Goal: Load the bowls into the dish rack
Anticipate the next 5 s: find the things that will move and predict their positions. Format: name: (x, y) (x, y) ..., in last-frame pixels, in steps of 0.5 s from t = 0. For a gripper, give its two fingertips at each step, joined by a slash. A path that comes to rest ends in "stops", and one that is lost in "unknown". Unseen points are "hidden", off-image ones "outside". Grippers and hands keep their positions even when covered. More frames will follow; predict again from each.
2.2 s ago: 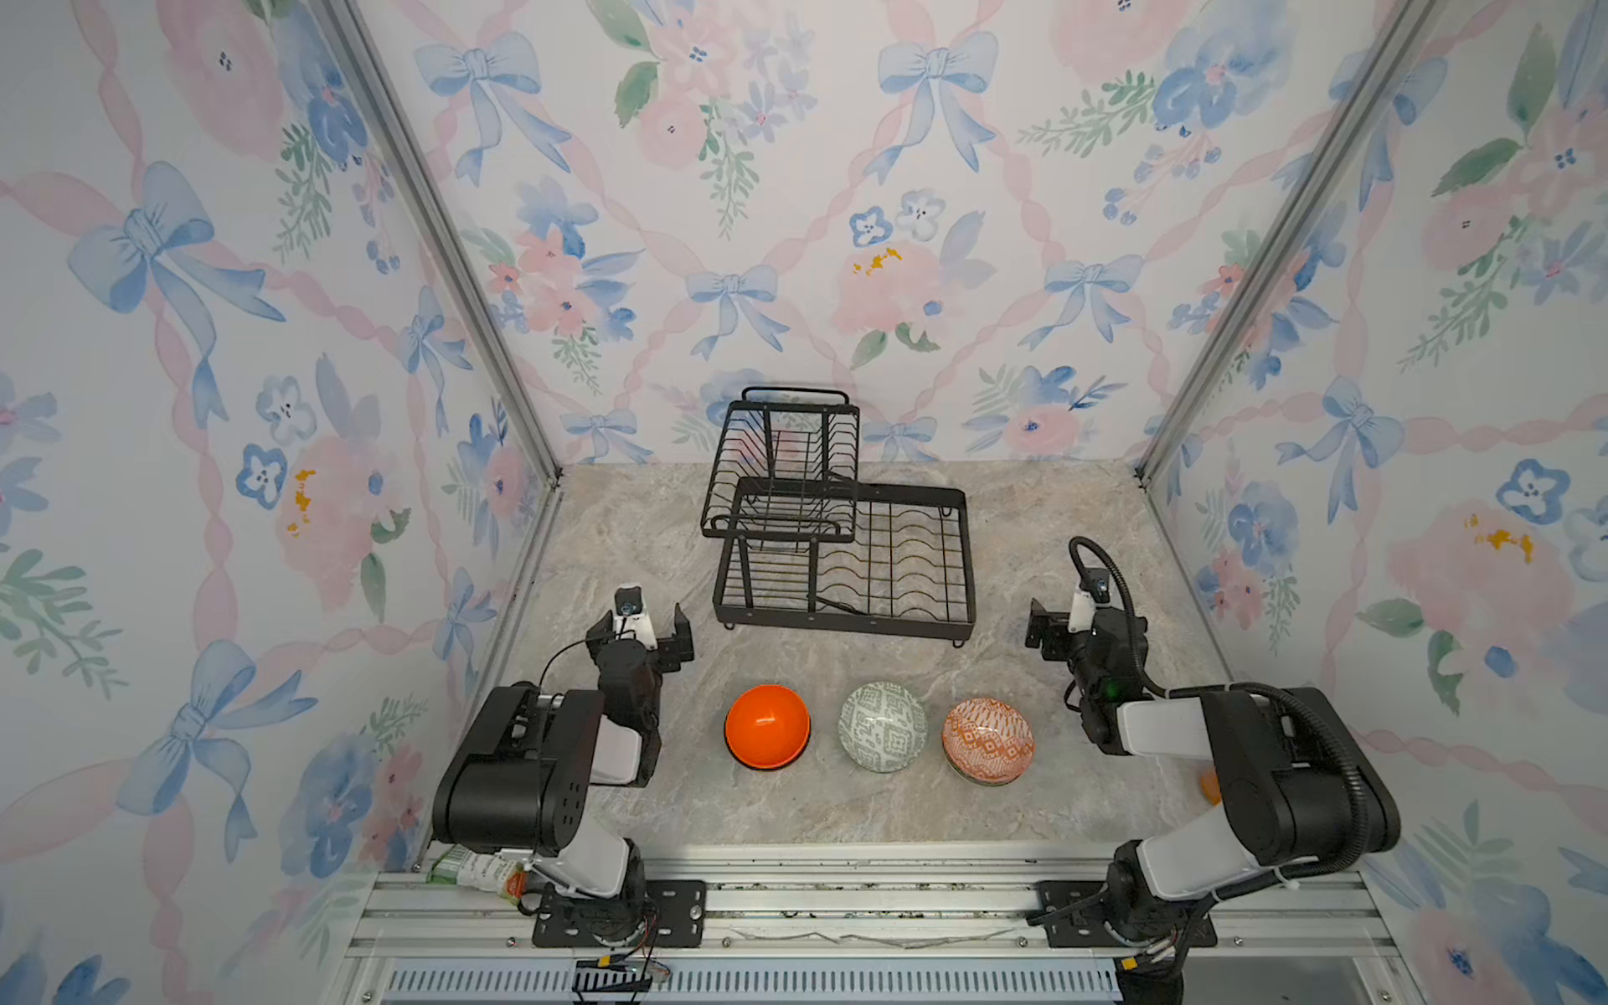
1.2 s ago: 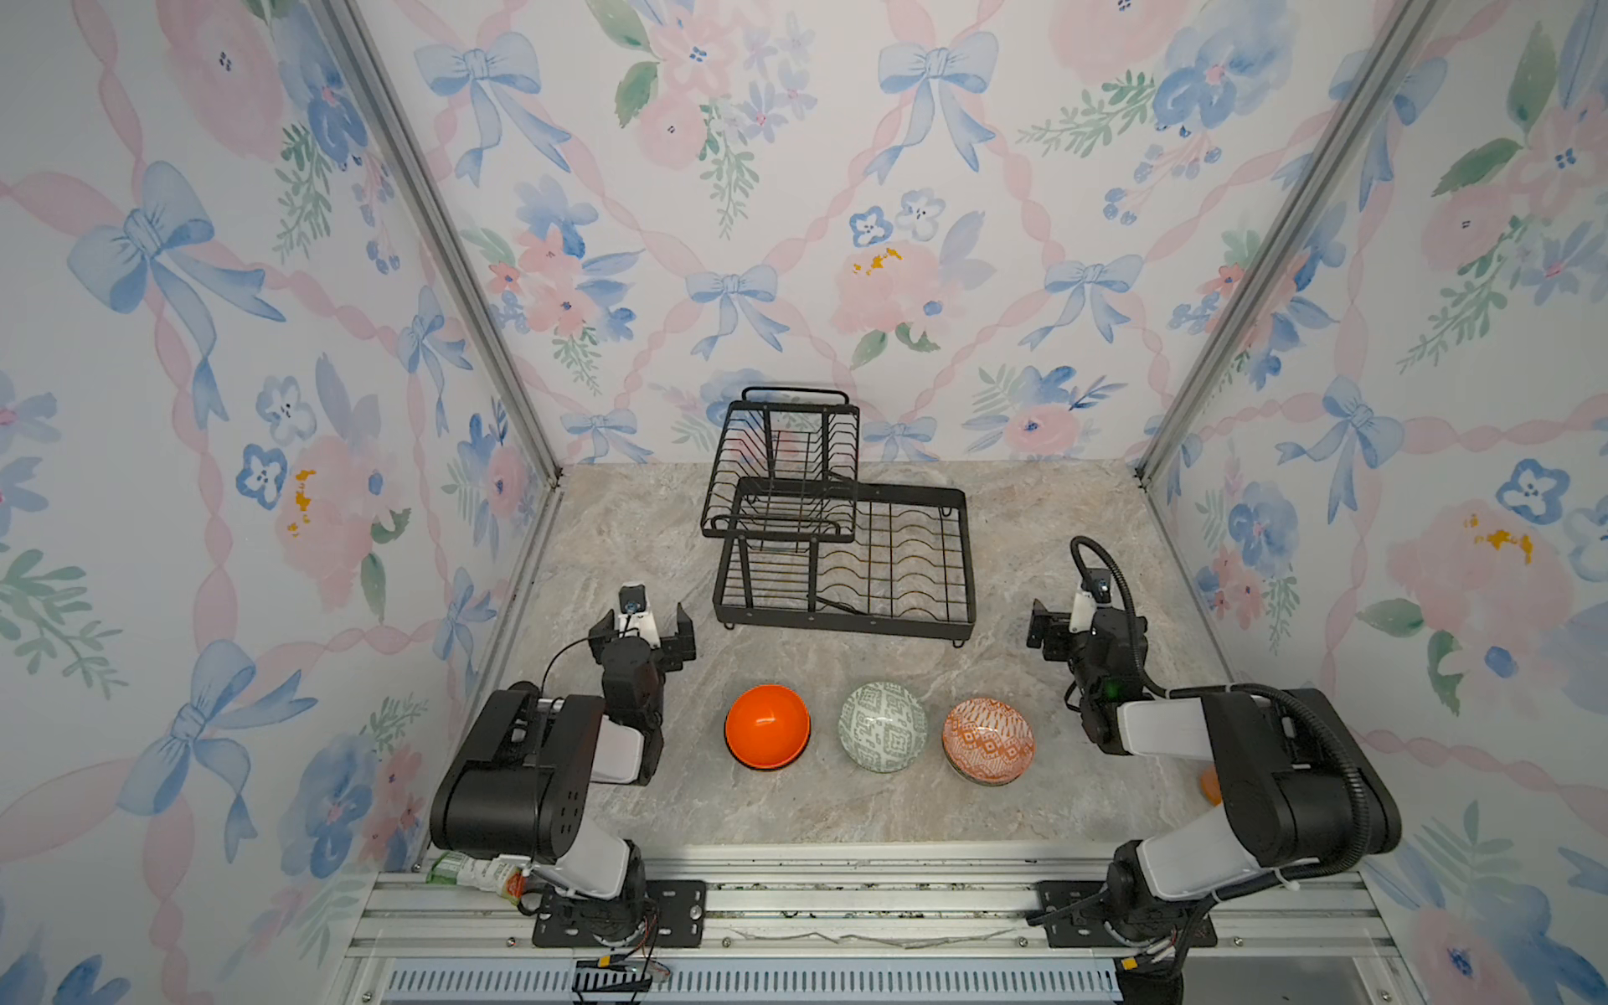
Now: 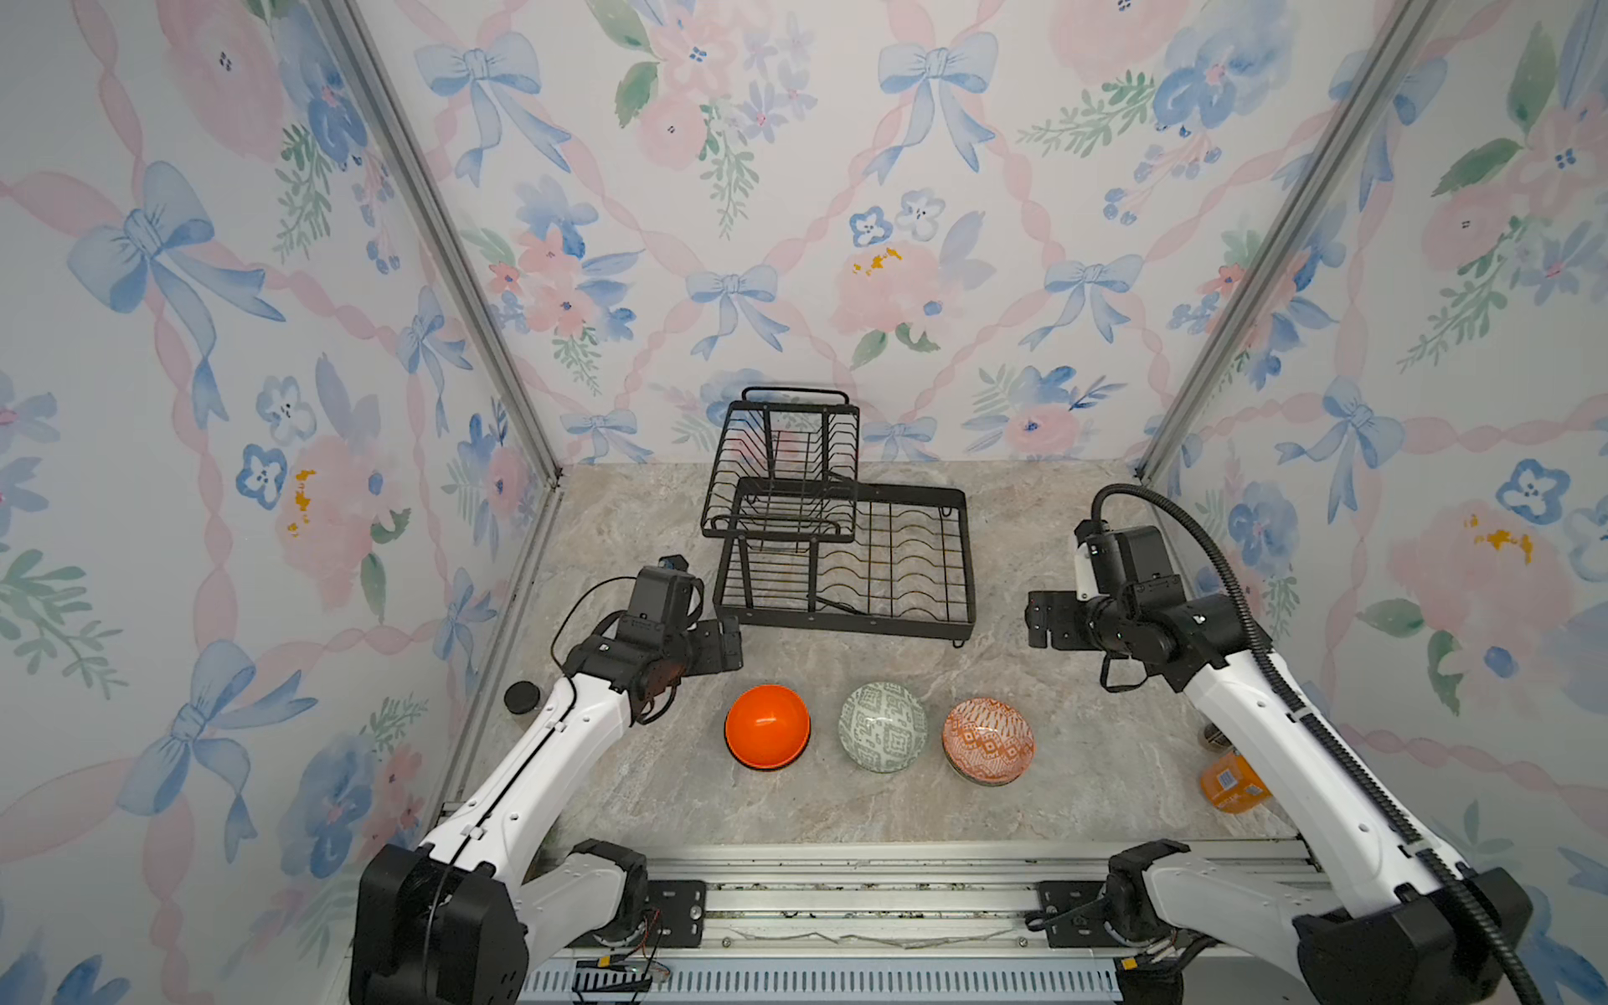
left gripper: (716, 626)/(736, 656) (724, 653)/(741, 679) (732, 681)/(745, 702) (739, 705)/(749, 722) (739, 709)/(749, 724) (742, 712)/(751, 725) (744, 714)/(751, 726) (744, 714)/(751, 726) (745, 707)/(753, 719) stops

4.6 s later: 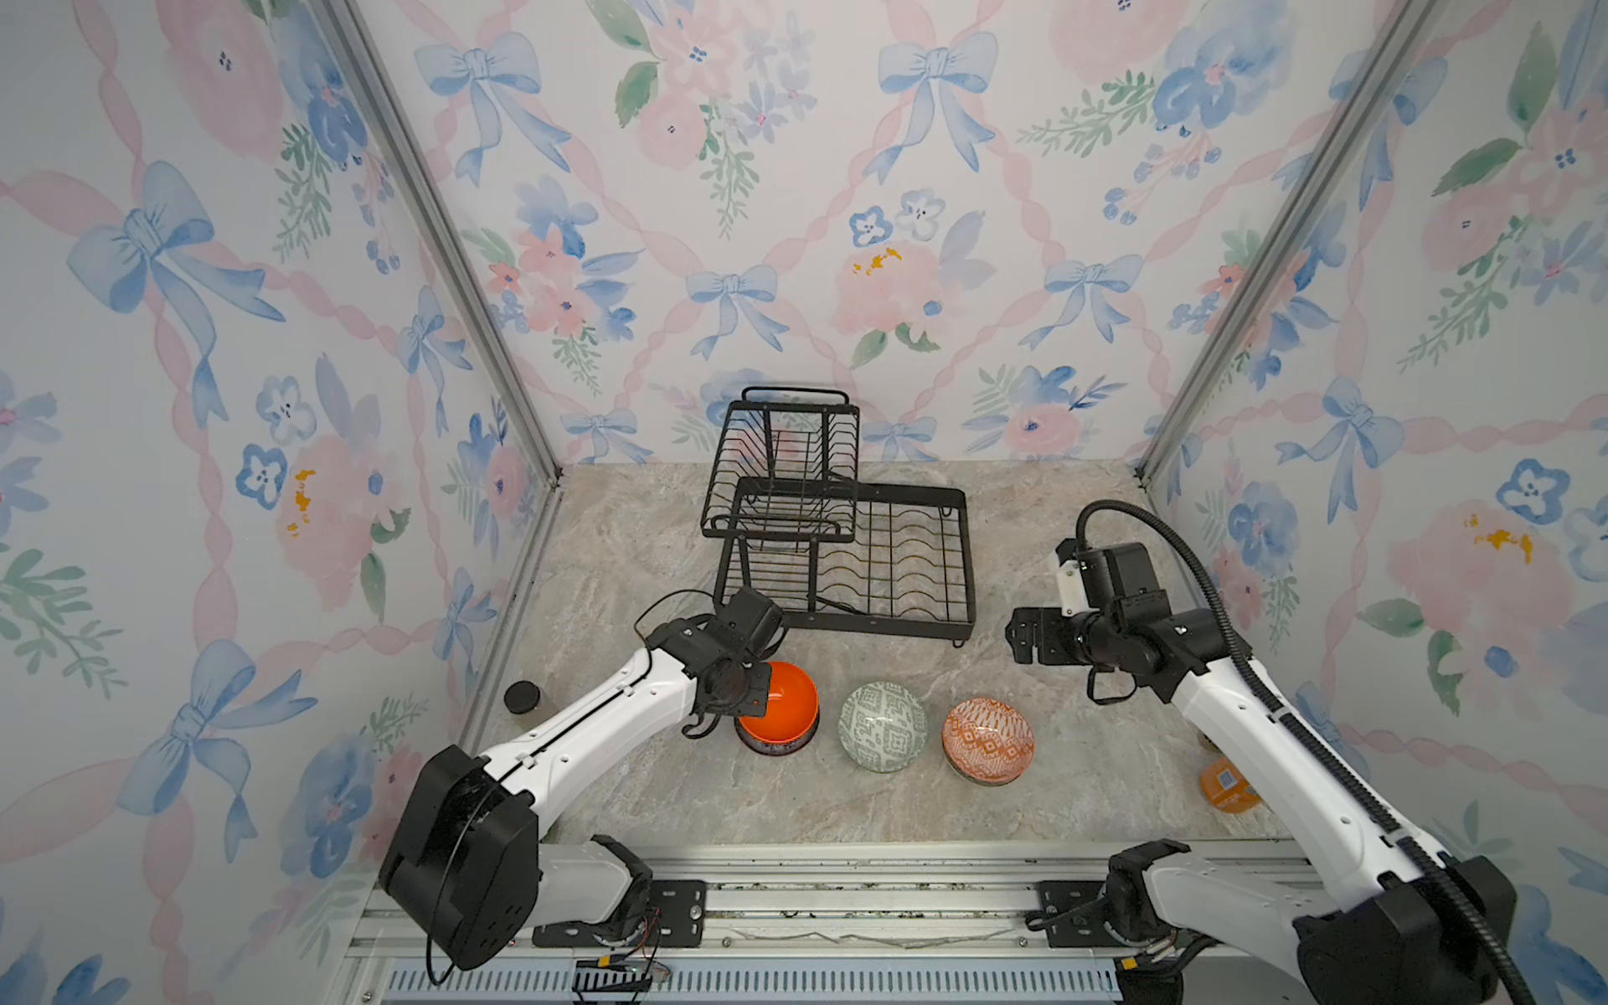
plain orange bowl: (776, 703) (776, 711) (776, 711) (783, 677) (789, 643) (809, 602) (878, 534) (925, 481) (943, 482) (942, 497) (916, 512)
left gripper: (751, 698)/(759, 711) (754, 706)/(761, 716) (754, 709)/(764, 719) (756, 675)/(767, 684) (757, 642)/(769, 649) (774, 603)/(787, 608) (847, 541)/(862, 543) (892, 492)/(904, 495) (905, 492)/(918, 495) (832, 483)/(858, 495) (747, 531)/(772, 554)
right gripper: (1008, 621)/(1015, 651) (1008, 621)/(1015, 651) (1008, 623)/(1015, 653) (1005, 617)/(1015, 649) (1002, 611)/(1015, 644) (996, 585)/(1014, 622) (973, 501)/(1002, 543) (948, 492)/(970, 531) (963, 489)/(971, 510) (962, 503)/(969, 516) (932, 515)/(942, 526)

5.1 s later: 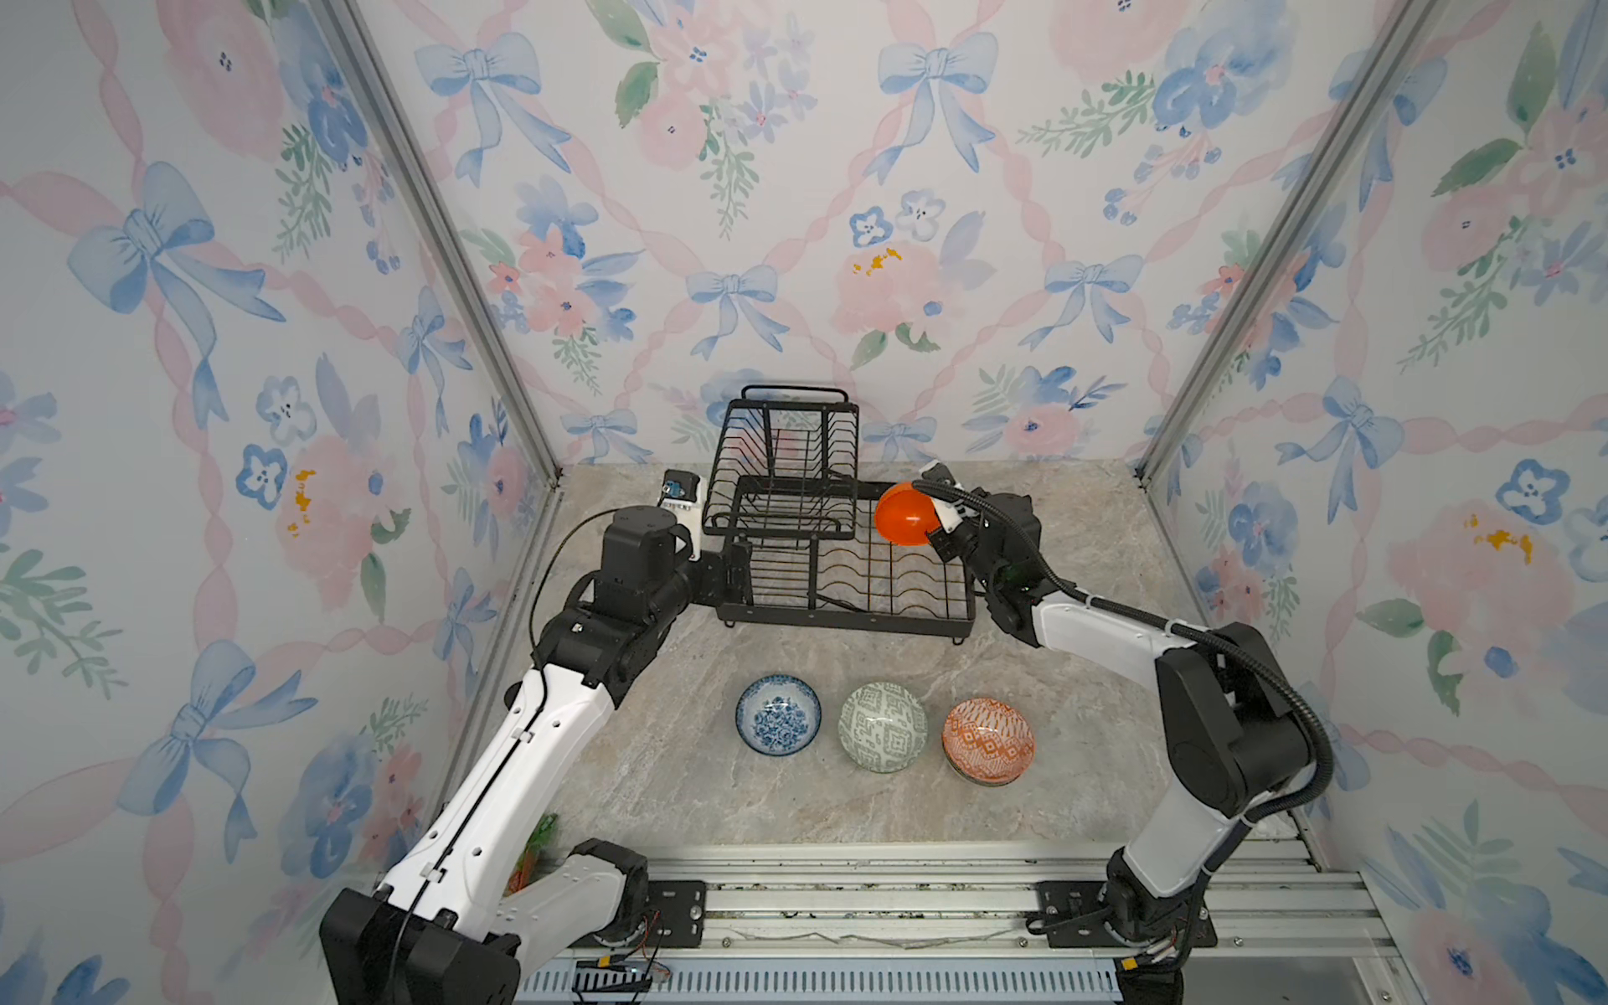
plain orange bowl: (907, 515) (882, 530) (871, 527) (862, 516) (853, 509) (844, 505) (842, 505) stops
right gripper: (922, 518)/(932, 528) (884, 525)/(889, 538) (866, 527)/(873, 540) (855, 521)/(862, 531) (847, 514)/(854, 524) (839, 510)/(846, 520) (837, 510)/(845, 520) (832, 513)/(839, 523) (829, 515)/(837, 525) (827, 515)/(845, 517) (828, 522)/(861, 508)

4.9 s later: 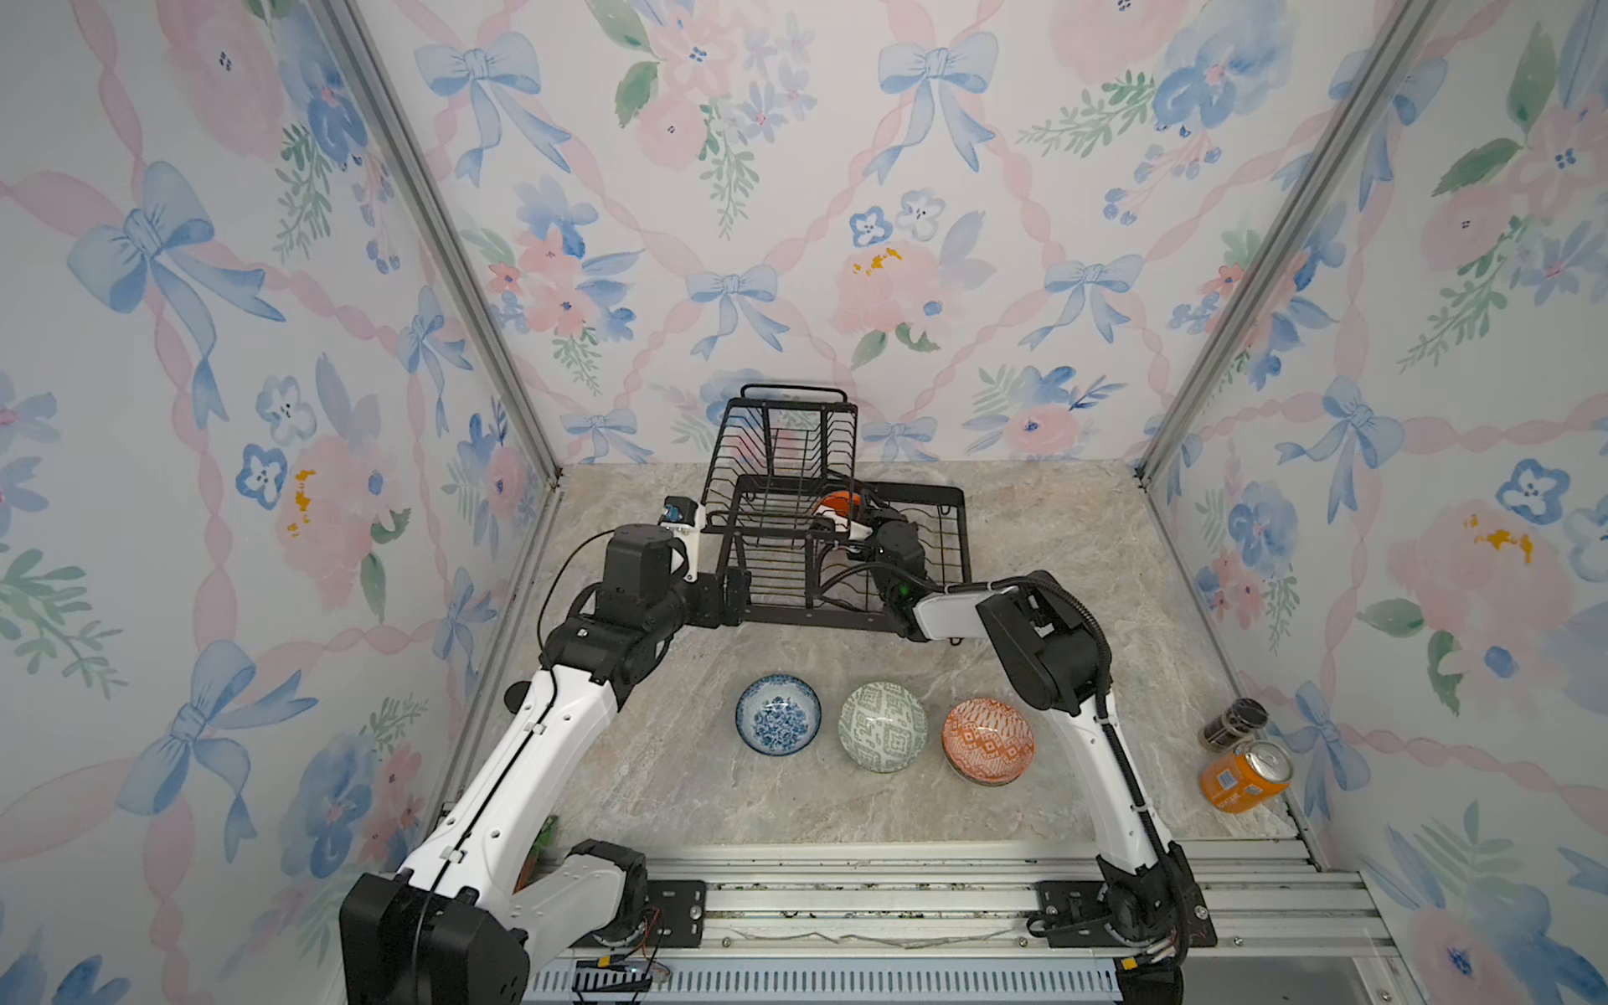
left gripper: (724, 570)/(749, 593) (726, 570)/(749, 593) (728, 570)/(751, 593) (735, 576)/(757, 597) (757, 591)/(776, 613) (790, 616)/(807, 640) (825, 651)/(838, 675) (848, 692)/(854, 714) stops
right gripper: (827, 518)/(854, 508) (832, 533)/(879, 508) (857, 556)/(908, 516) (883, 574)/(914, 529) (925, 601)/(940, 565) (946, 631)/(963, 624) (947, 651)/(967, 676) stops

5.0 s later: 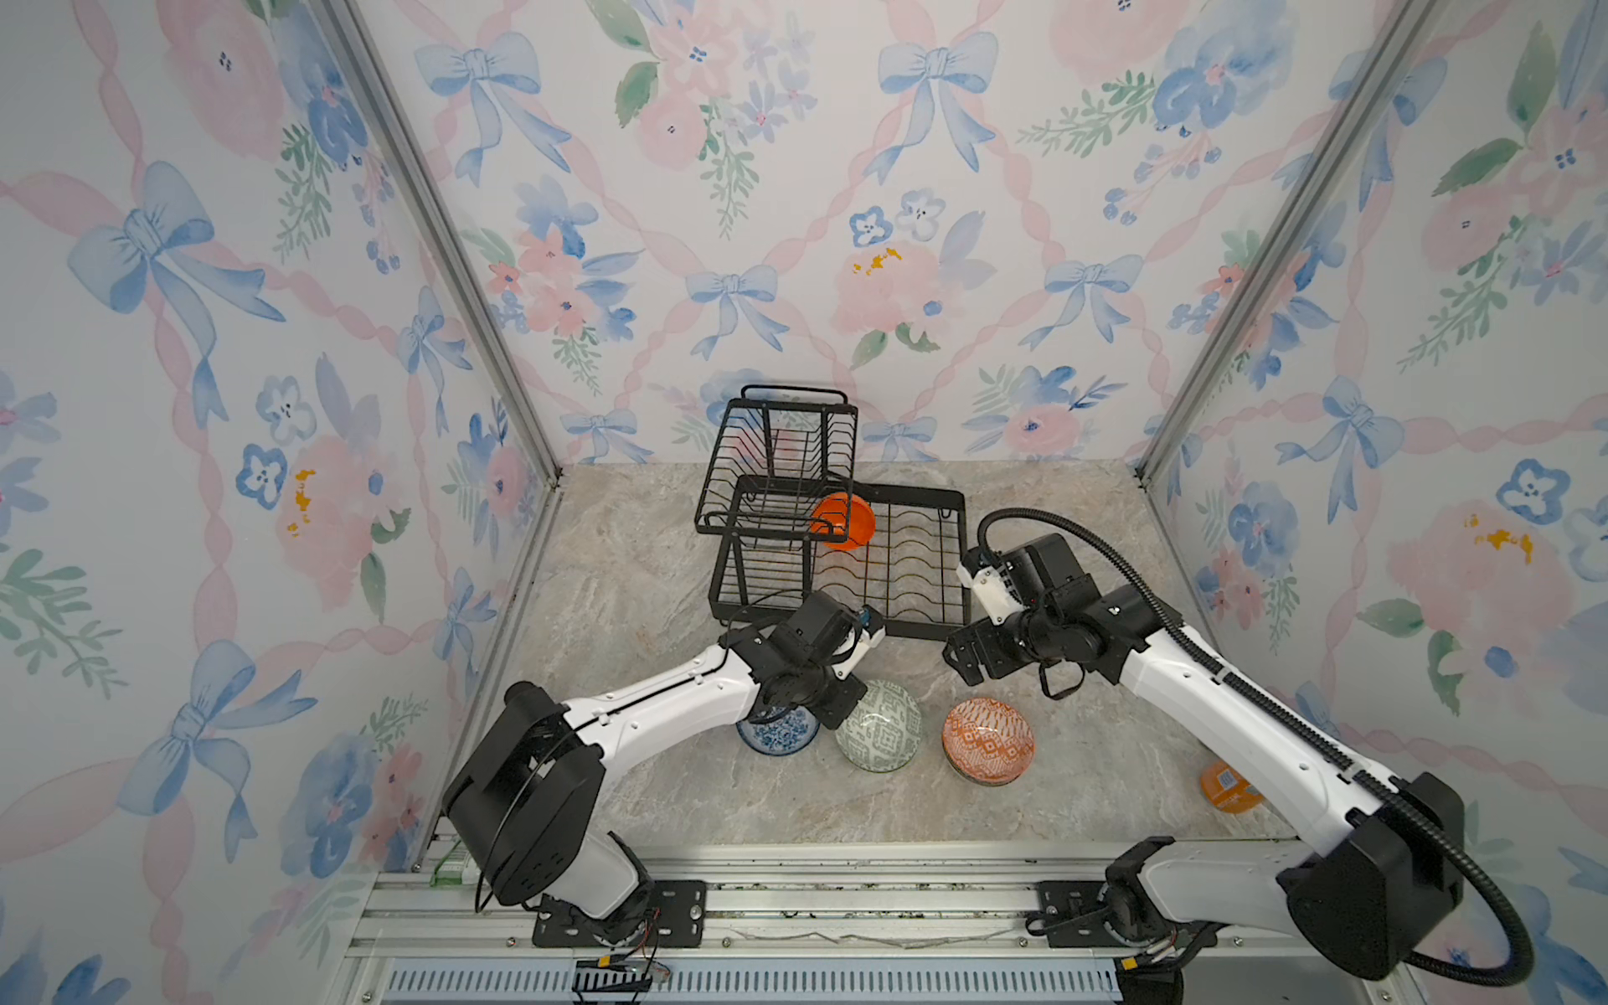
green patterned bowl: (879, 726) (877, 726) (877, 726) (877, 724) (875, 722) (876, 712) (877, 698) (876, 680) (876, 637) (897, 588) (904, 575)
left gripper: (844, 693)/(854, 706) (844, 693)/(854, 706) (847, 696)/(854, 706) (847, 696)/(856, 706) (847, 694)/(857, 705) (847, 687)/(857, 697) (846, 676)/(856, 686) (843, 660)/(853, 670) (841, 629)/(851, 636) (859, 588)/(872, 593) (867, 575)/(879, 580)
right gripper: (942, 651)/(967, 678) (942, 651)/(967, 678) (942, 651)/(967, 678) (942, 651)/(967, 678) (942, 651)/(967, 678) (942, 651)/(967, 678) (942, 651)/(967, 678) (937, 646)/(968, 673) (922, 620)/(974, 648) (950, 585)/(980, 626) (925, 575)/(957, 613)

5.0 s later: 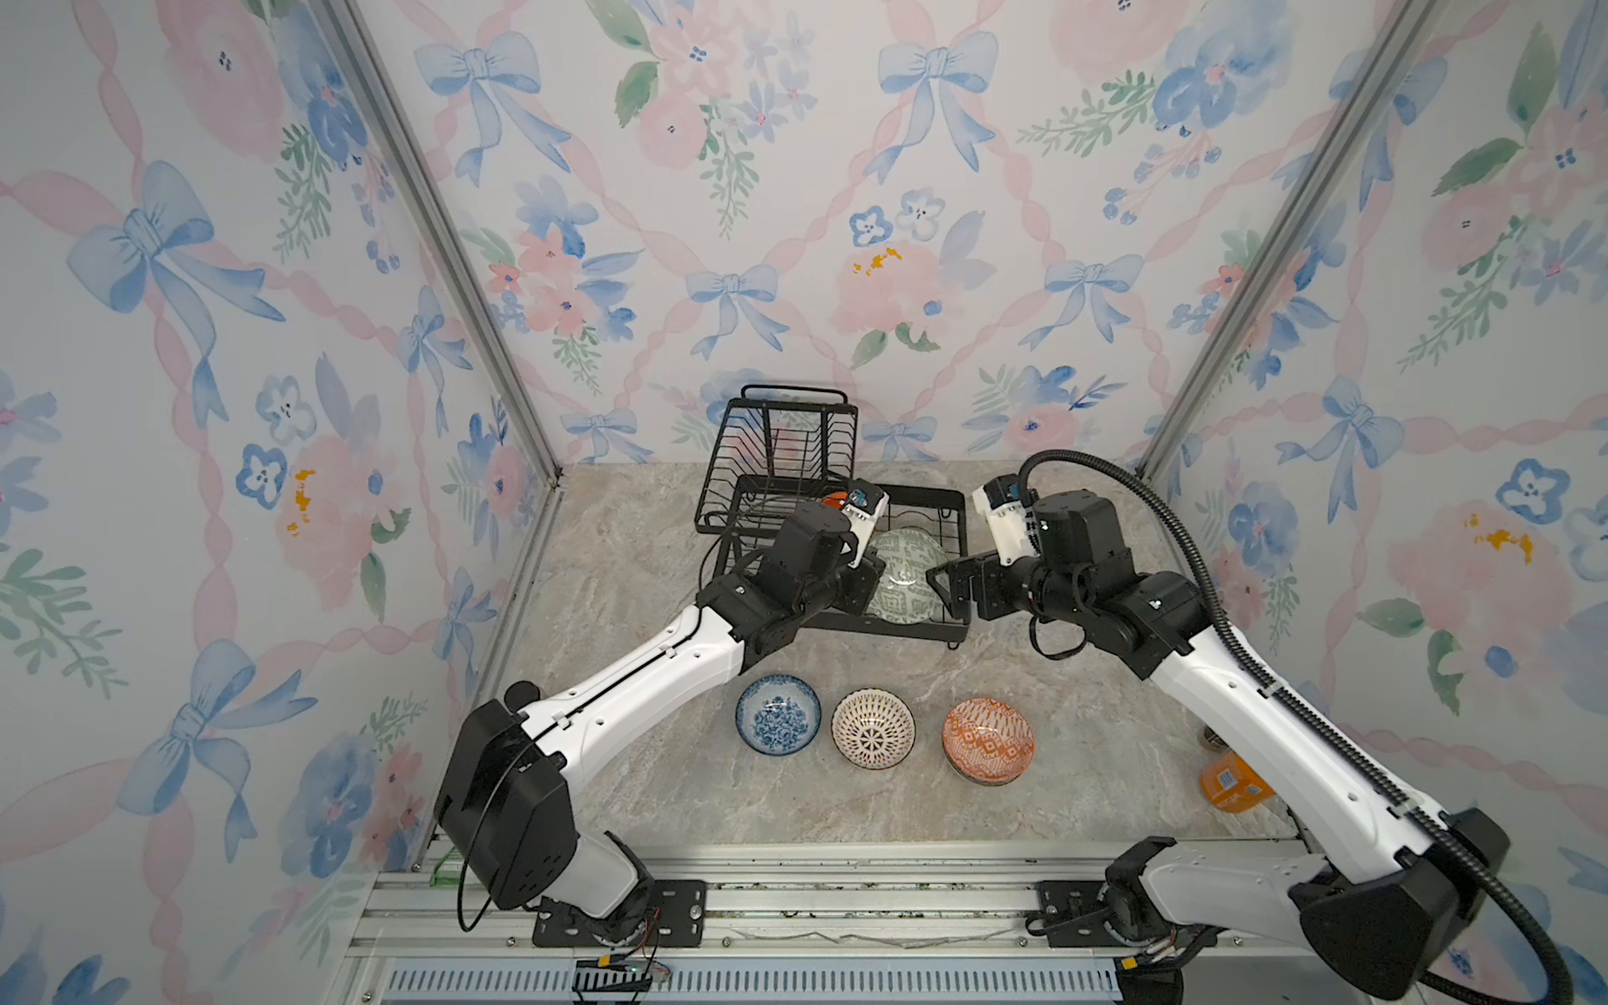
green patterned bowl: (904, 575) (917, 575) (919, 575) (920, 574) (921, 573) (931, 553) (931, 514) (921, 494) (910, 494) (896, 508) (892, 508)
left gripper: (867, 575)/(879, 580) (879, 575)/(892, 580) (881, 575)/(894, 580) (882, 574)/(895, 579) (883, 564)/(896, 579) (876, 555)/(896, 574) (847, 570)/(876, 581) (805, 579)/(834, 594) (781, 580)/(809, 598) stops
right gripper: (925, 575)/(957, 613) (925, 558)/(950, 595) (930, 560)/(953, 595) (938, 562)/(956, 591) (944, 564)/(956, 585) (953, 545)/(962, 562) (952, 507)/(960, 520) (937, 489)/(945, 501) (922, 491)/(929, 504) (905, 506)/(913, 519) (900, 508)/(907, 521)

